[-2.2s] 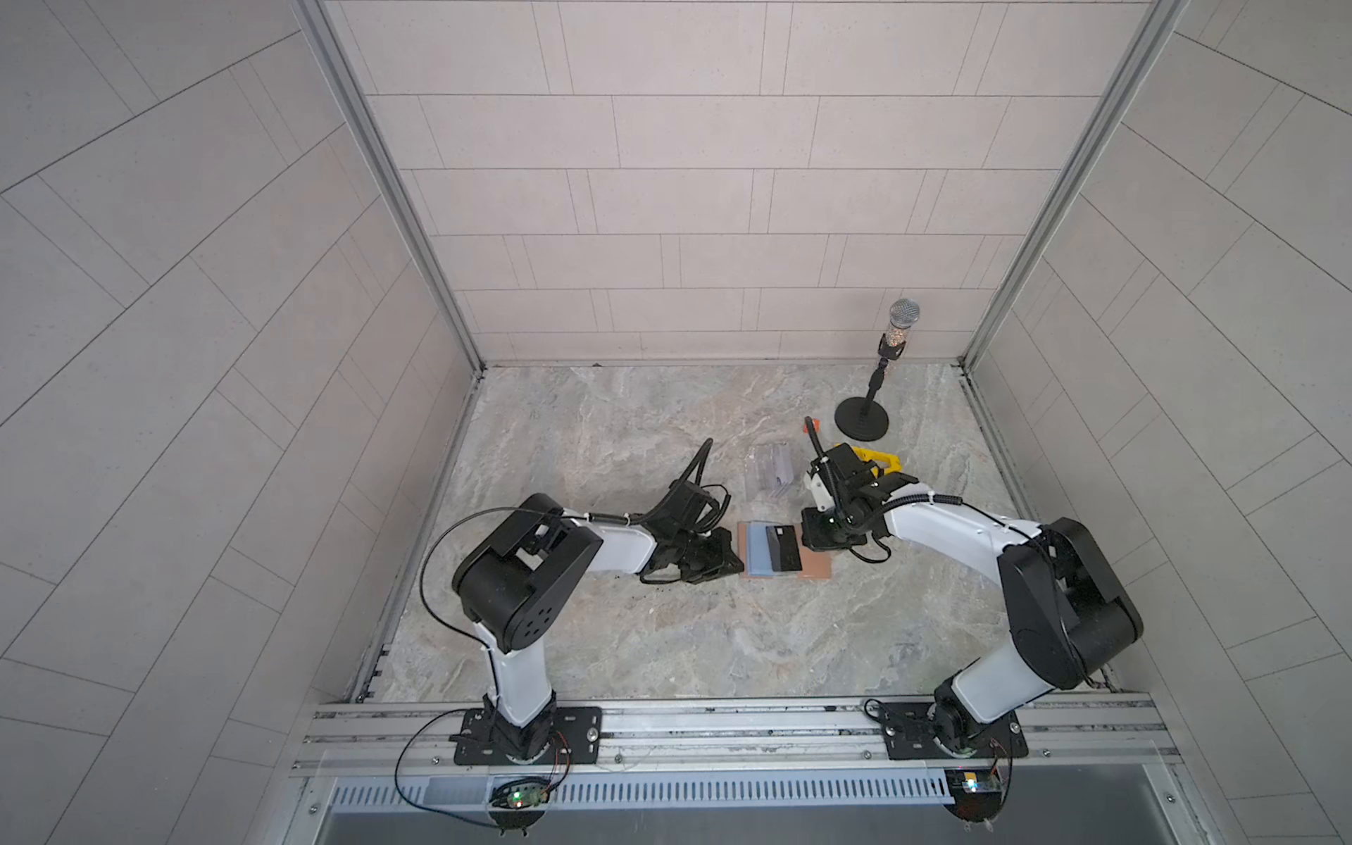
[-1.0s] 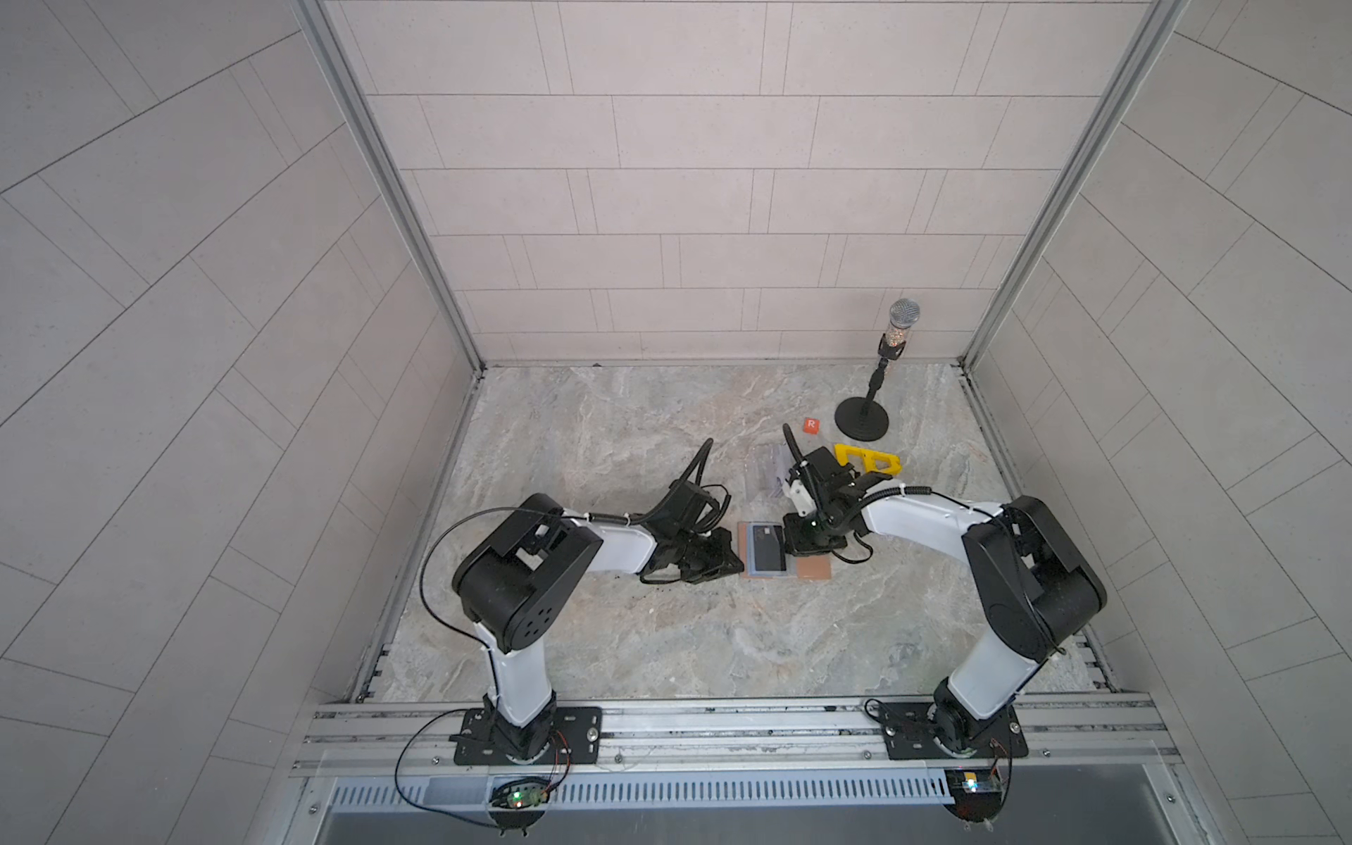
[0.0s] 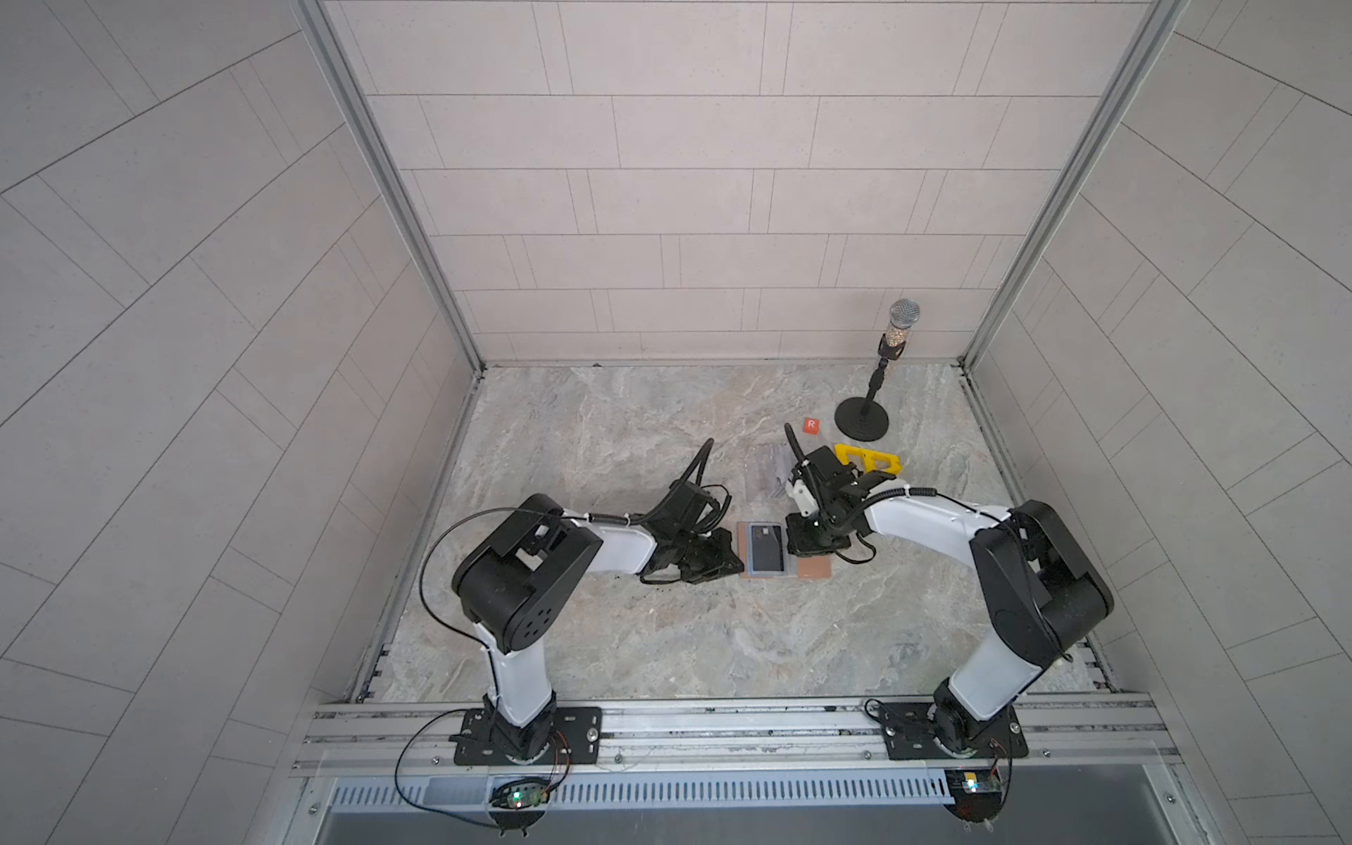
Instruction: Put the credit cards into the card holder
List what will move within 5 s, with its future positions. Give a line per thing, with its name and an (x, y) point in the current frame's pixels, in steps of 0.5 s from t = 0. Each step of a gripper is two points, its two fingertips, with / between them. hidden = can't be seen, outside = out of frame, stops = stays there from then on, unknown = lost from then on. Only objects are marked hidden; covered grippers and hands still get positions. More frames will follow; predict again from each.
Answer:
left gripper: (744, 568)/(744, 564) (744, 568)/(744, 564) (740, 570)/(740, 566) (735, 569)/(735, 565) (736, 564)/(736, 560) (739, 562)/(739, 557) (741, 559)/(741, 555) (745, 558)/(745, 553) (748, 556)/(748, 552) (759, 555)/(759, 551) (774, 553)/(774, 549)

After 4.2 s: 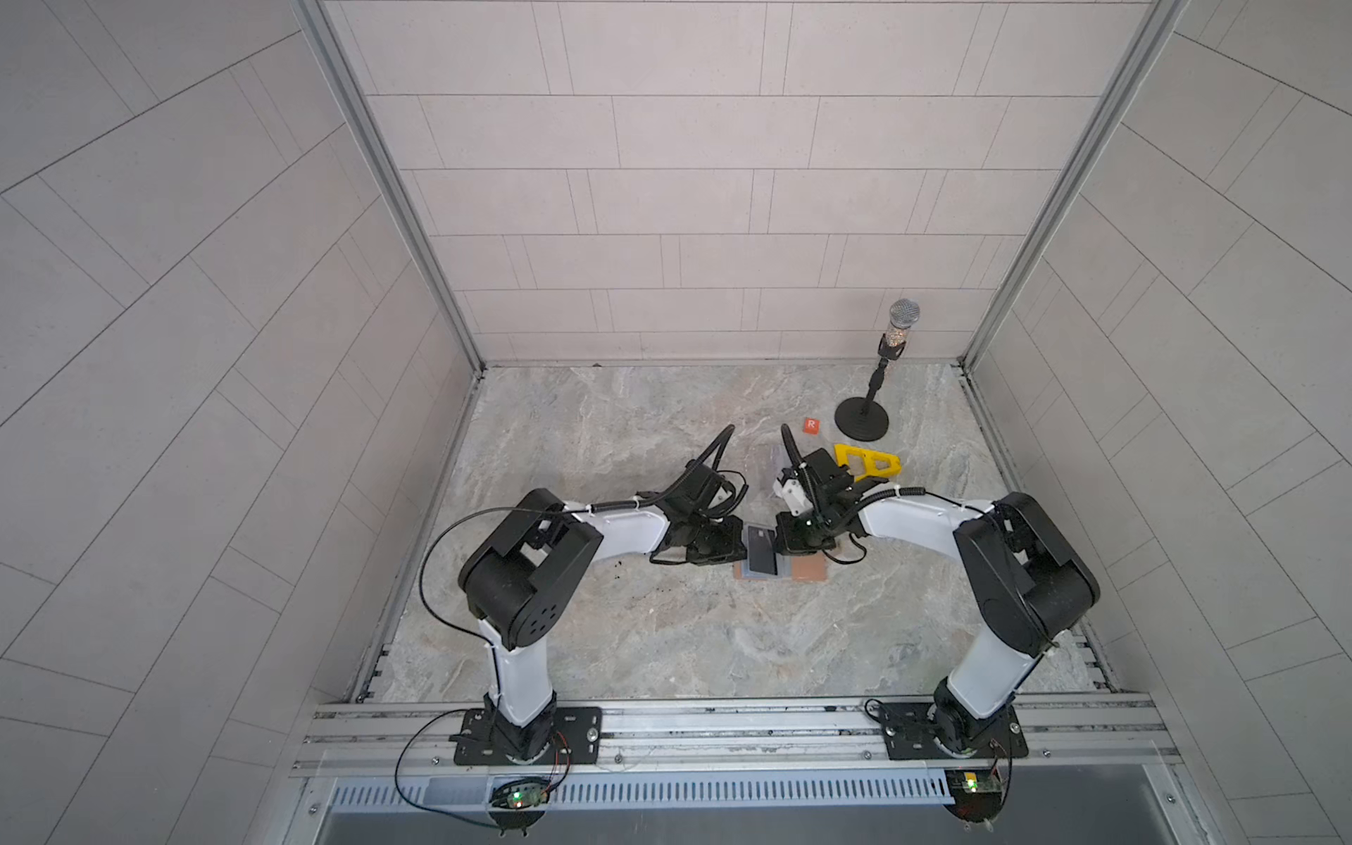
black credit card: (760, 549) (772, 550) (784, 551) (796, 551) stops
left gripper: (750, 556)/(750, 551) (765, 554)/(765, 550) (780, 553)/(780, 549) (794, 551)/(794, 547) (770, 527)/(770, 522) (748, 500)/(748, 496) (740, 467)/(740, 462) (751, 463)/(751, 458) (760, 465)/(760, 460) stops
right gripper: (773, 547)/(773, 543) (790, 537)/(790, 533) (807, 527)/(807, 523) (824, 518)/(824, 513) (810, 516)/(810, 512) (795, 508)/(795, 504) (777, 473)/(777, 468) stops

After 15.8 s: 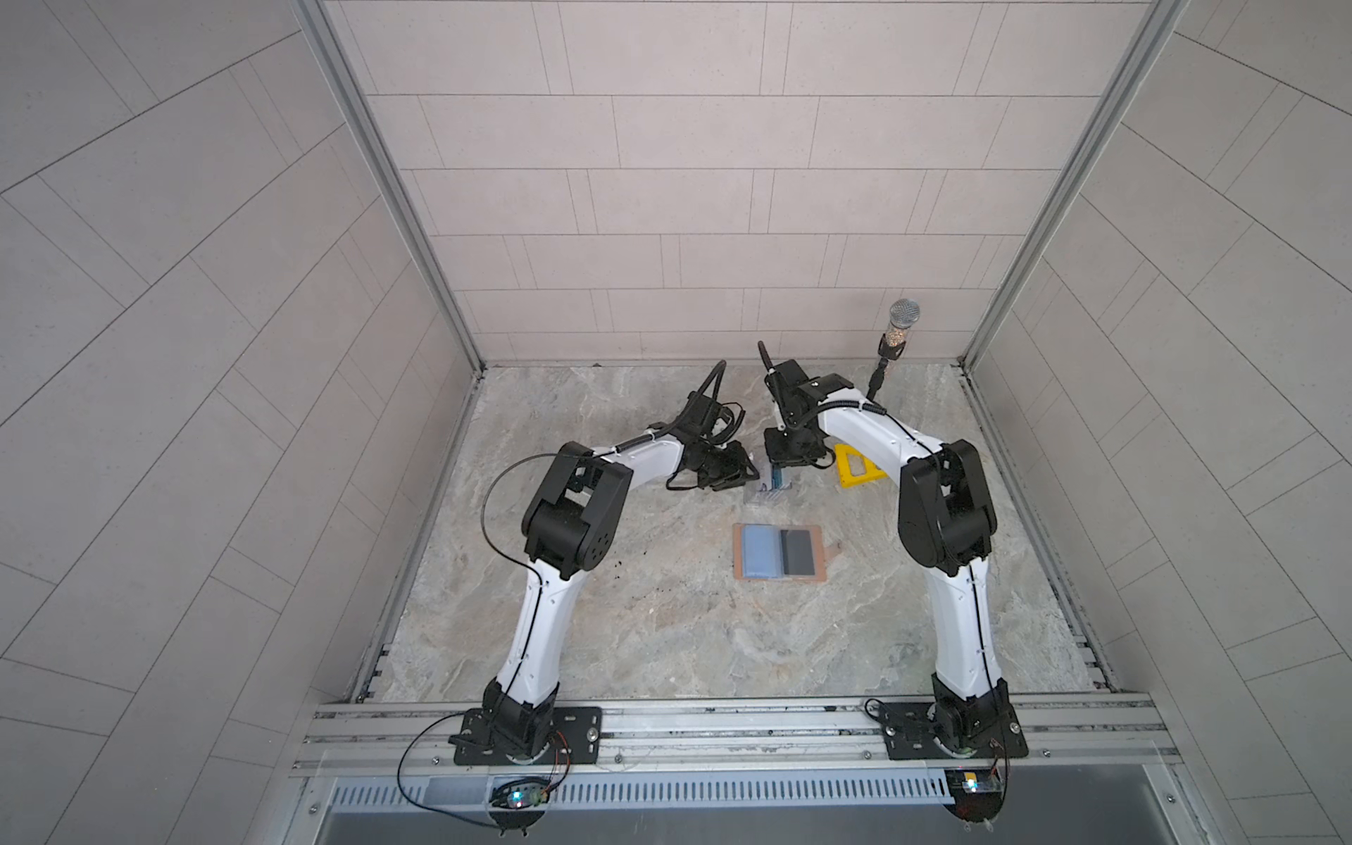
teal credit card: (777, 467) (777, 467) (779, 467) (780, 466) (784, 461) (790, 455) (797, 449) (796, 440) (779, 436) (771, 433) (767, 450)
left gripper: (758, 477)/(758, 473) (758, 477)/(758, 473) (758, 477)/(758, 473) (758, 477)/(758, 473) (759, 476)/(759, 471) (761, 473)/(761, 467) (762, 470)/(762, 463) (768, 442)/(769, 435) (771, 431)/(771, 425) (769, 429)/(769, 425) (763, 450)/(763, 446)
right gripper: (775, 469)/(771, 463) (775, 466)/(773, 461) (775, 463)/(773, 459) (775, 461)/(773, 457) (780, 456)/(779, 452) (789, 450)/(788, 445) (797, 443)/(797, 439) (798, 434)/(798, 429) (781, 430)/(781, 425) (782, 427)/(782, 422) (794, 444)/(794, 435)

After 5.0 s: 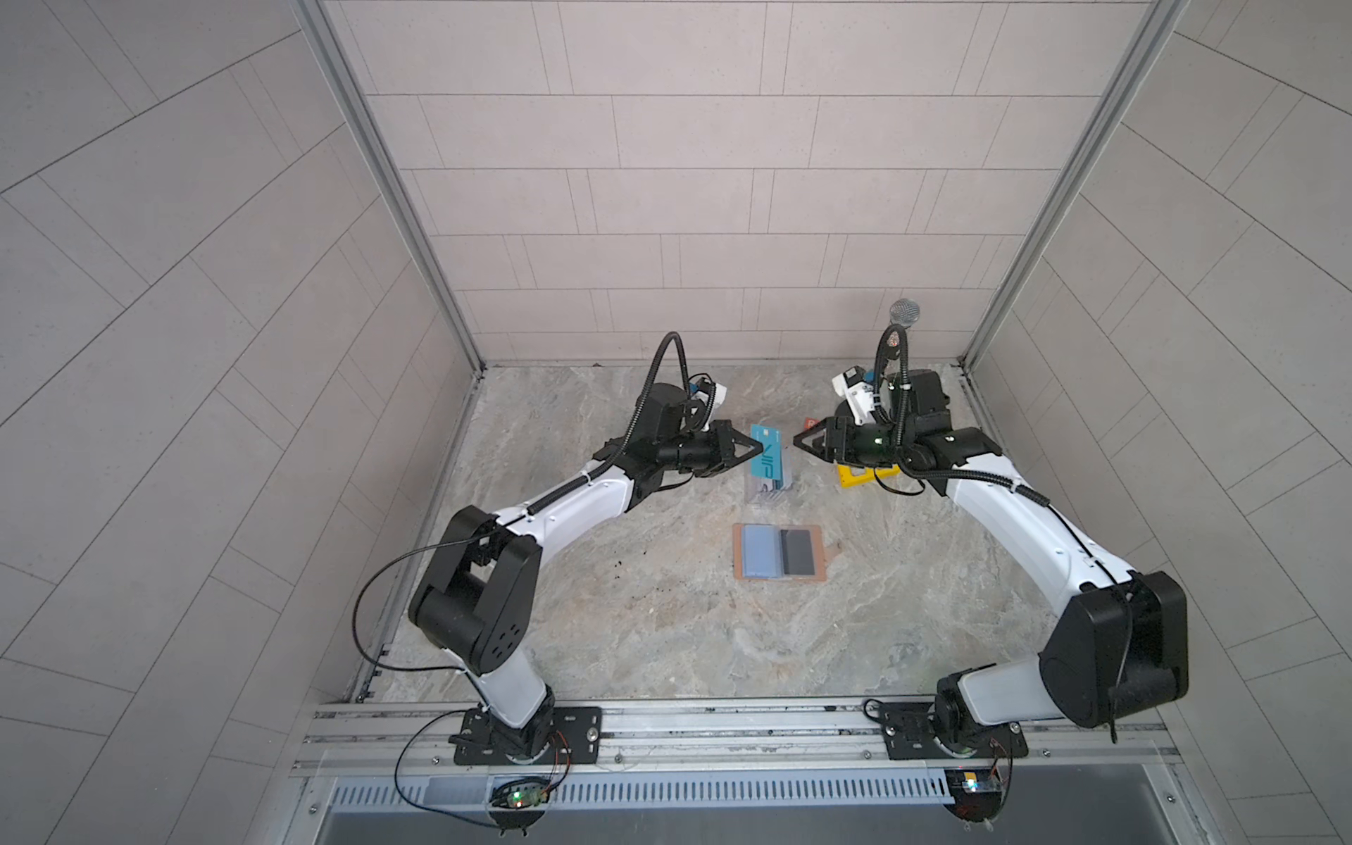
teal credit card: (767, 450) (775, 534) (771, 553) stops
left gripper: (763, 450)/(763, 446) (773, 530)/(773, 526) (775, 549)/(775, 545) stops
right gripper: (794, 444)/(794, 435) (832, 526)/(832, 520) (834, 547)/(834, 541) stops

